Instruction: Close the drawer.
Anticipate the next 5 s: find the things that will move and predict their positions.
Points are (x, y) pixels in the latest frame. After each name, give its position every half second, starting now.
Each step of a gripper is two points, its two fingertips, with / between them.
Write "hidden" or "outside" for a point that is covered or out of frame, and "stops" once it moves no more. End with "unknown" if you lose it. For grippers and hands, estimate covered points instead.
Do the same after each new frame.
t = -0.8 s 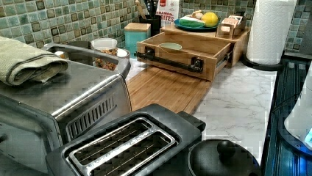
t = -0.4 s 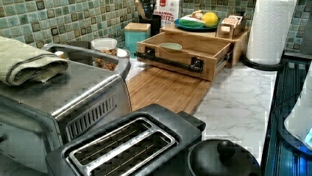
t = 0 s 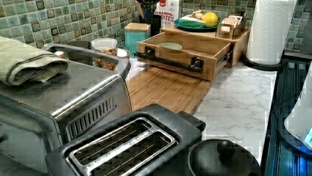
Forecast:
wooden drawer with black handle: (183, 53) (183, 53) (183, 53) (183, 53) (183, 53) (183, 53) (183, 53) (185, 53) (189, 50) (197, 44) (201, 41)
black robot gripper: (147, 22)/(150, 22) (147, 37)/(150, 37) (148, 51)/(151, 51) (149, 56)/(152, 56) (152, 63)/(155, 62) (154, 72)/(157, 71) (157, 75)/(160, 75) (161, 74)/(165, 73) (167, 69)/(170, 69) (177, 61)/(180, 61) (182, 57)/(185, 57)

